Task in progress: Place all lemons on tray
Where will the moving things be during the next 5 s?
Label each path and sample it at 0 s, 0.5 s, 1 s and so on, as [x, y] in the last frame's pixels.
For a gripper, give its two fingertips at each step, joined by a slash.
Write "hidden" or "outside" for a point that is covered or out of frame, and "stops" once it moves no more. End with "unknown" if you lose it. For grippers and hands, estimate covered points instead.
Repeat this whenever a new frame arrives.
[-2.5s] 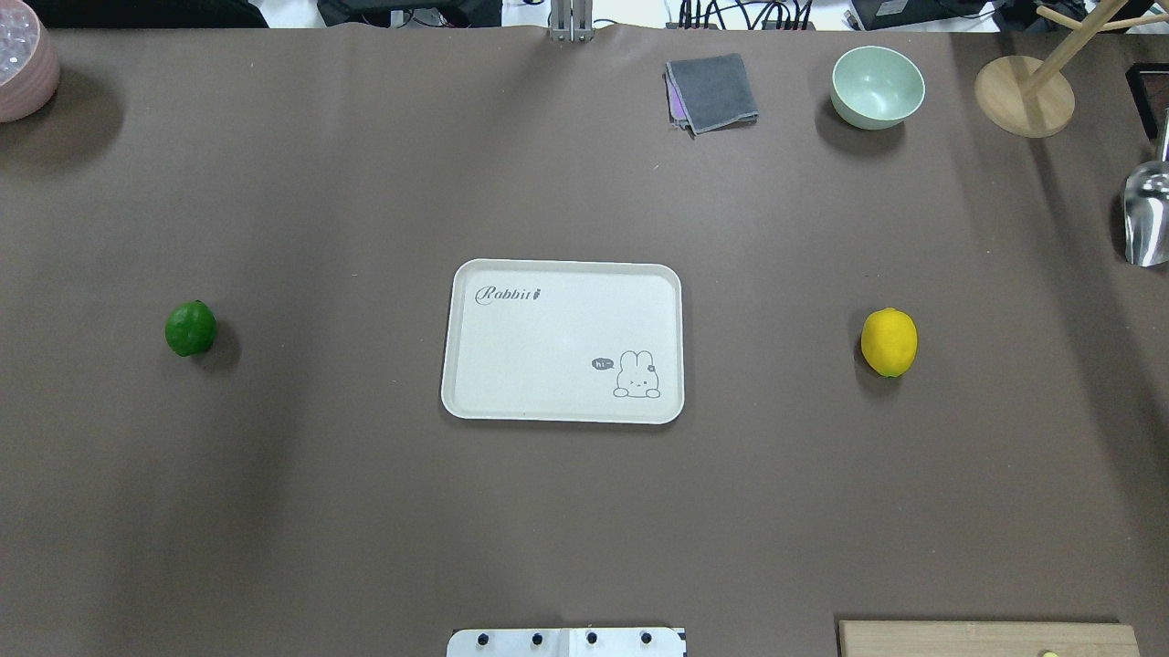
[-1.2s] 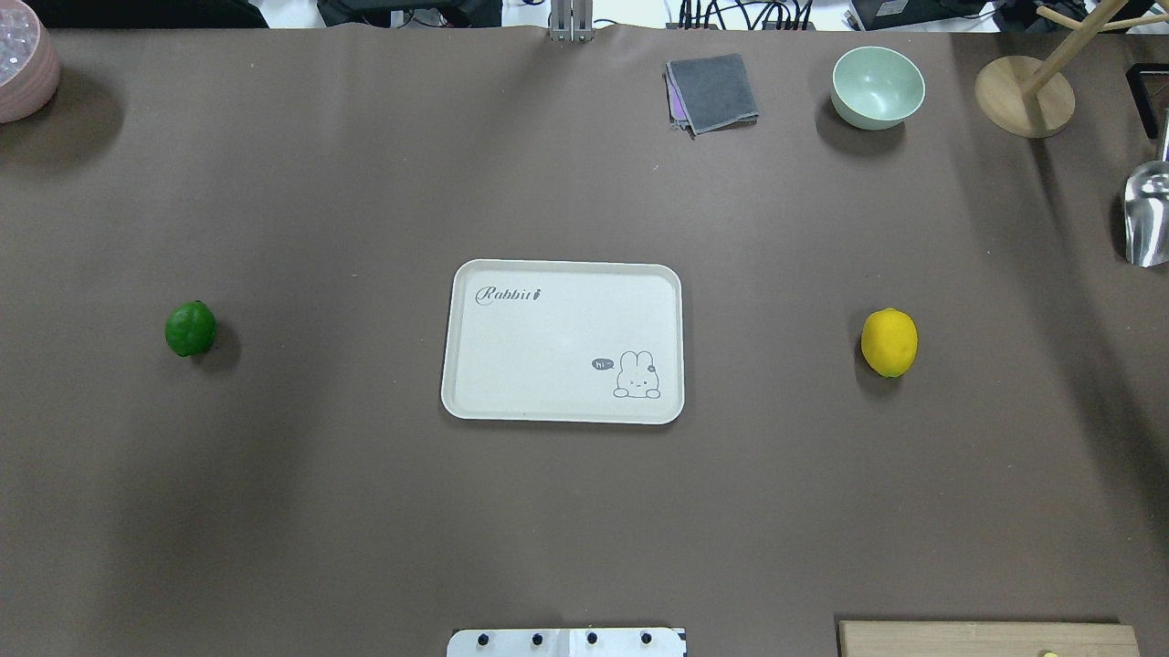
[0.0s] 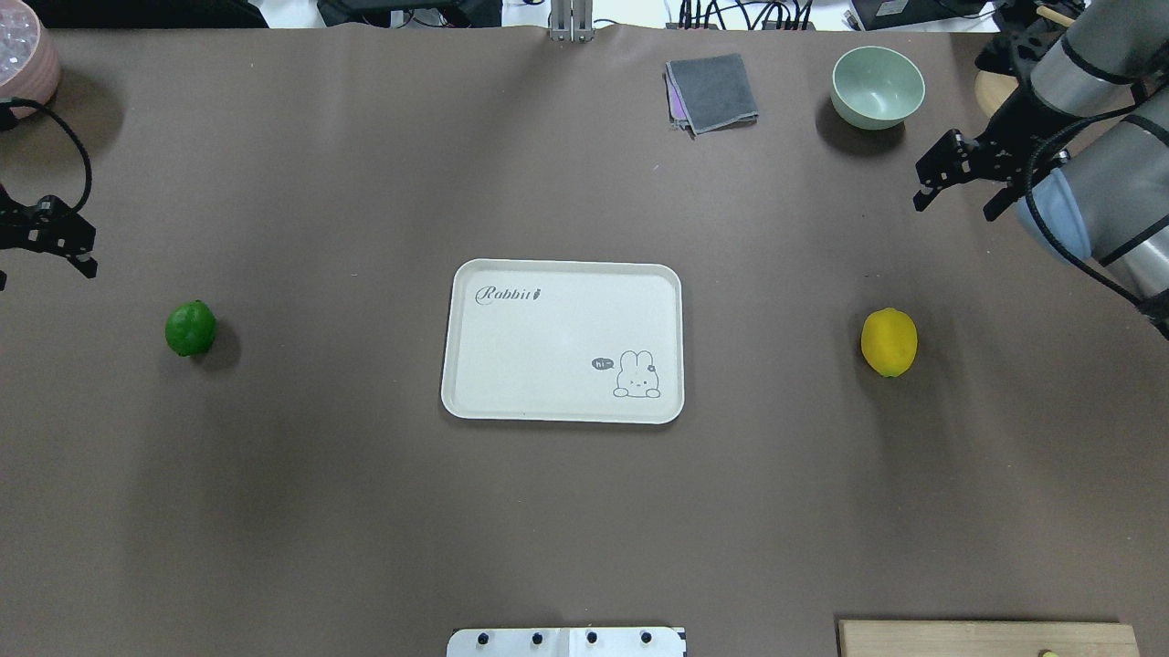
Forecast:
green lime-like lemon: [190, 328] [190, 328] [190, 328] [190, 328] [190, 331] [177, 322] [143, 292] [112, 257] [24, 149] [51, 129] [77, 110]
yellow lemon: [888, 341] [888, 341] [888, 341] [888, 341] [888, 342] [880, 336] [854, 315] [824, 295] [705, 260] [680, 281] [654, 302]
robot's left gripper: [33, 286]/[114, 275] [104, 295]/[180, 287] [134, 310]/[205, 306] [150, 321]/[218, 317] [162, 328]/[223, 324] [176, 330]/[214, 327] [134, 293]/[175, 289] [46, 217]/[94, 213] [7, 154]/[59, 151] [30, 130]/[81, 127] [67, 116]/[118, 114]
robot's right gripper: [910, 214]/[975, 222] [860, 260]/[923, 264] [855, 283]/[918, 285] [860, 310]/[923, 313] [857, 330]/[919, 334] [857, 345]/[902, 348] [837, 322]/[880, 323] [767, 264]/[811, 268] [686, 255]/[731, 260] [650, 290]/[695, 291] [626, 308]/[669, 306]

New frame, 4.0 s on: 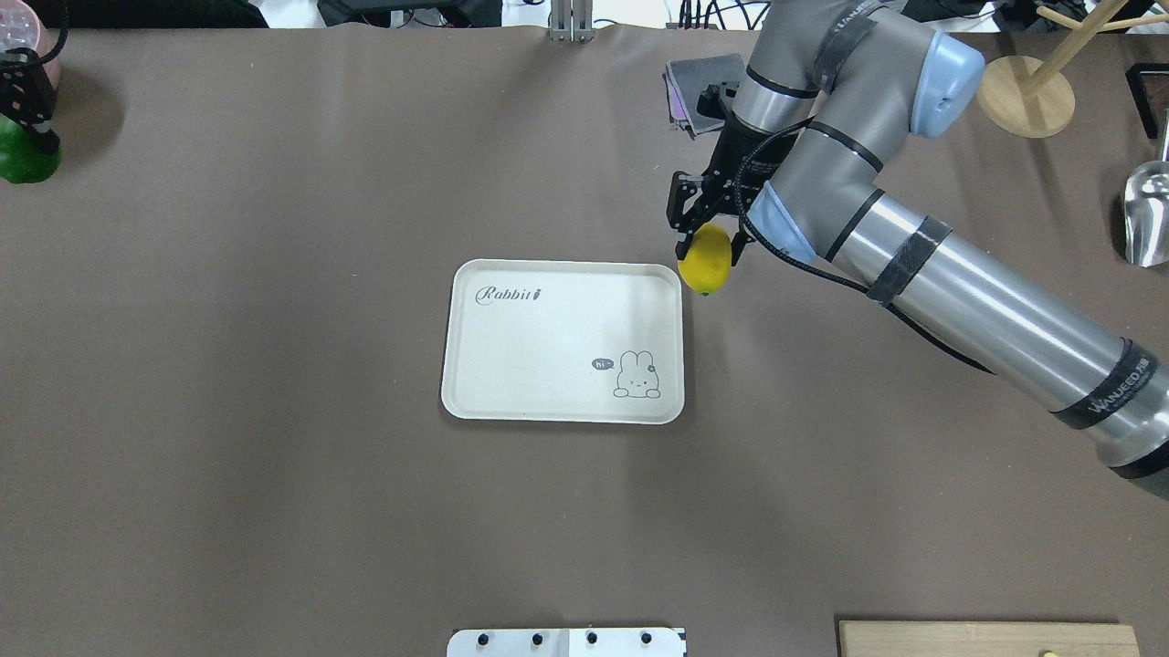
green lime-like lemon: [24, 150] [50, 130] [77, 110] [95, 97] [227, 161] [363, 228] [459, 276] [482, 309] [496, 324] stops
yellow lemon: [705, 259] [680, 281] [655, 302] [638, 310] stops
robot's left gripper: [7, 155]/[58, 152] [29, 130]/[81, 127] [67, 116]/[117, 114] [77, 102]/[129, 101] [192, 152]/[243, 151] [359, 239]/[404, 237] [448, 283]/[489, 281] [474, 319]/[511, 318] [462, 321]/[524, 318] [361, 279]/[430, 280] [163, 224]/[237, 231]
robot's right gripper: [687, 254]/[732, 260] [650, 289]/[695, 291] [627, 308]/[669, 306] [621, 309]/[666, 307] [654, 241]/[715, 245] [799, 152]/[858, 170] [942, 131]/[1000, 155] [976, 165]/[1035, 185] [1039, 223]/[1105, 235] [1122, 261]/outside outside

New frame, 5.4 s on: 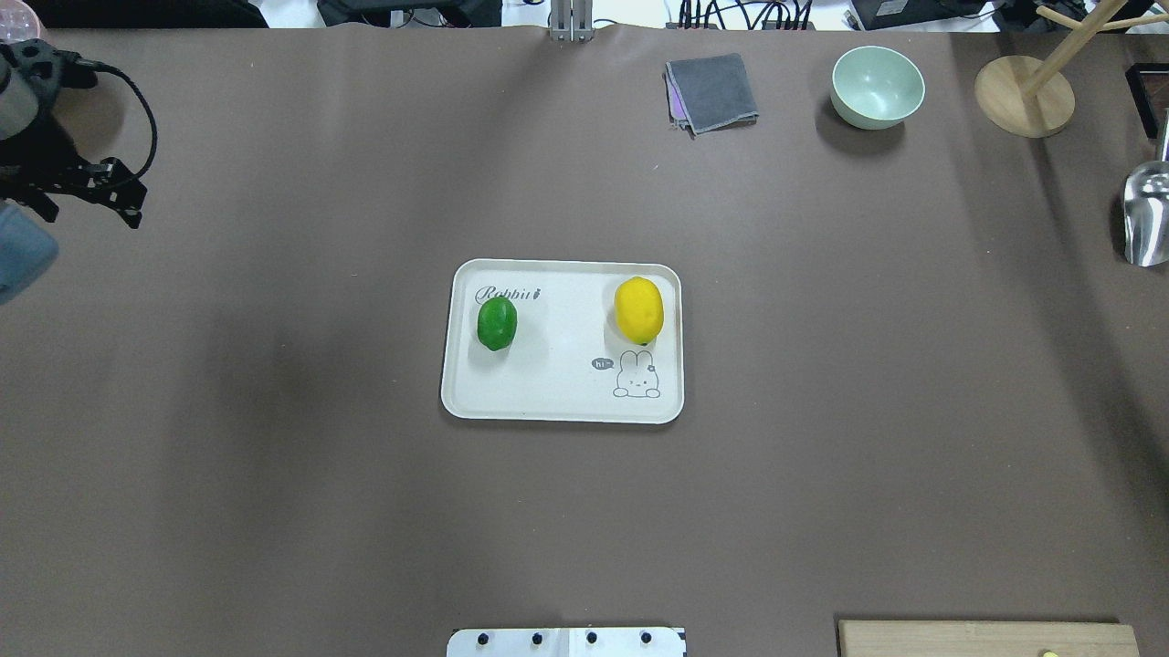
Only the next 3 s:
robot's left gripper: [65, 218]/[140, 225] outside outside outside outside outside outside

